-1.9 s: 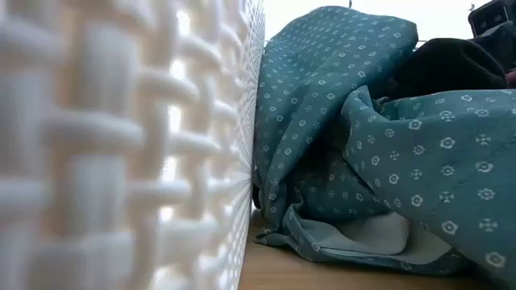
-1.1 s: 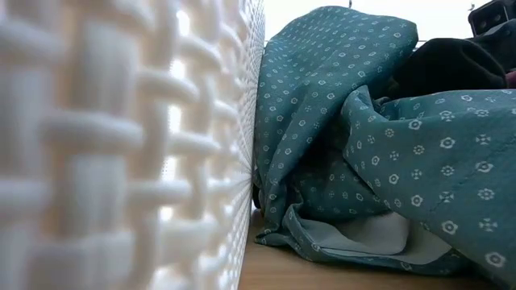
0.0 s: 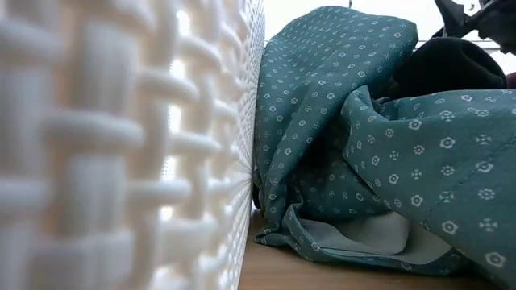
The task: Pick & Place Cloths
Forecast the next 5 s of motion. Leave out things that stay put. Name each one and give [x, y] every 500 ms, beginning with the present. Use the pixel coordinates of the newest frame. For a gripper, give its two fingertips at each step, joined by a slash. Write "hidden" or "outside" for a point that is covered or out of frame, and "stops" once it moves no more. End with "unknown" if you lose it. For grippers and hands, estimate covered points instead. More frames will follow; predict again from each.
maroon cloth: [500, 117] [500, 117] [500, 117] [500, 117] [500, 117] [500, 117] [500, 117] hidden [480, 68] [456, 53] [421, 37]
black robot gripper: outside outside outside outside outside [411, 56]/[508, 68] [427, 85]/[511, 91] [470, 99]/[506, 100] [469, 36]/[488, 36] outside outside

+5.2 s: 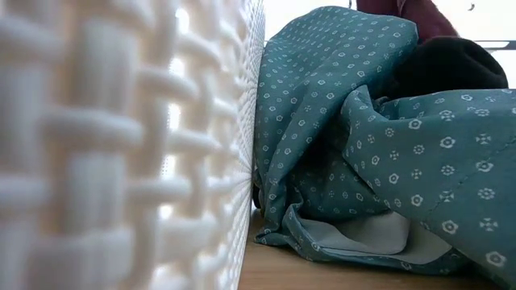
maroon cloth: [407, 32] [364, 8] [317, 2] [363, 10] [344, 32] hidden hidden hidden hidden hidden hidden
black robot gripper: outside outside outside outside outside [347, 36]/[356, 38] [343, 68]/[355, 70] [322, 85]/[359, 85] [322, 68]/[359, 68] [369, 52]/[407, 56] [429, 79]/[472, 81]

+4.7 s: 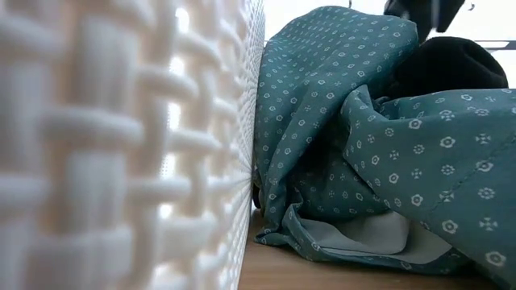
dark slate cloth: hidden hidden hidden [472, 64] [448, 56] [410, 43] [373, 35] [357, 49] [351, 60] hidden hidden
black robot gripper: [395, 52]/[431, 56] [451, 97]/[500, 97] [461, 64]/[496, 64] [470, 31]/[492, 31] outside outside outside outside [342, 47]/[354, 47] [336, 65]/[357, 65] [330, 75]/[365, 75]

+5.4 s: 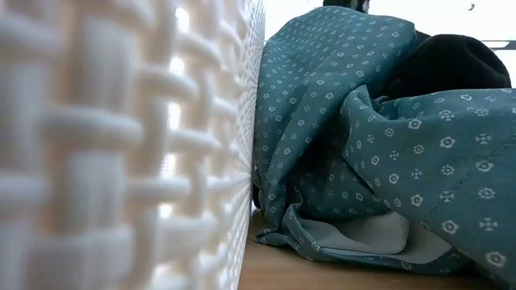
navy blue cloth: hidden hidden hidden hidden hidden hidden [486, 46] [423, 31] [394, 27] [377, 31] [350, 35]
black robot gripper: [327, 44]/[359, 44] [403, 19]/[411, 10] outside outside outside outside outside outside outside outside [347, 16]/[359, 16]

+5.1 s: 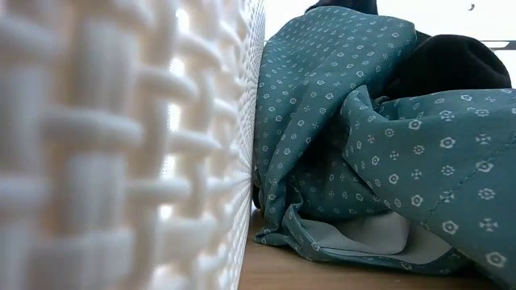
black cloth: [441, 79] [441, 79] [441, 79] [441, 79] [441, 79] [441, 79] [441, 79] [441, 79] [438, 80] [410, 67] [376, 49]
black robot gripper: [347, 16]/[359, 16] [335, 32]/[347, 32] [339, 68]/[353, 68] [334, 74]/[357, 74] [329, 79]/[361, 79] [332, 72]/[369, 72] [342, 57]/[378, 57] [357, 65]/[397, 69] [365, 85]/[393, 85] outside outside

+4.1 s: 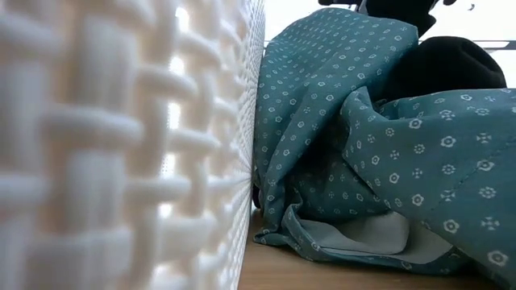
black cloth: [437, 81] [403, 63] [369, 46] [335, 28] [302, 24] [270, 20] hidden hidden hidden [177, 36] [172, 110]

